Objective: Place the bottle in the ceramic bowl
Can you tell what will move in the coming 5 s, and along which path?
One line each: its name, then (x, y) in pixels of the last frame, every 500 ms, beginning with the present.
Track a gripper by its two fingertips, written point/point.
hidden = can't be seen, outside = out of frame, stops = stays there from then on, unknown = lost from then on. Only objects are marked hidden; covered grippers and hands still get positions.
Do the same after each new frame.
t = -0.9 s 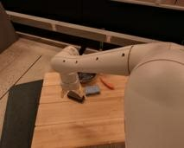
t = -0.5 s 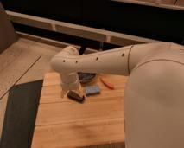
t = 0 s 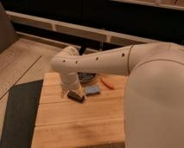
robot's right gripper: (64, 98)/(82, 96) (64, 98)/(82, 96) (64, 98)/(82, 96) (62, 87)/(80, 86) (61, 66)/(79, 65) (63, 62)/(81, 60) (60, 64)/(76, 61) (55, 70)/(70, 67) (56, 69)/(71, 65) (57, 72)/(71, 67) (58, 76)/(71, 70)

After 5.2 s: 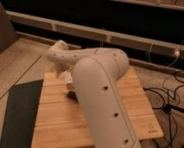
small white plastic bottle: (69, 77) hidden hidden hidden hidden hidden (66, 65) (70, 63) (77, 61) (80, 68) (80, 72)
robot's right gripper: (57, 78)/(70, 73) (58, 81)/(71, 77) (60, 82)/(73, 78) (60, 84)/(73, 80) (61, 86)/(71, 84) (66, 83)/(67, 83) (65, 75)/(66, 74) (71, 69)/(72, 69) (79, 69)/(80, 68) (80, 75)/(83, 75) (76, 78)/(88, 76)

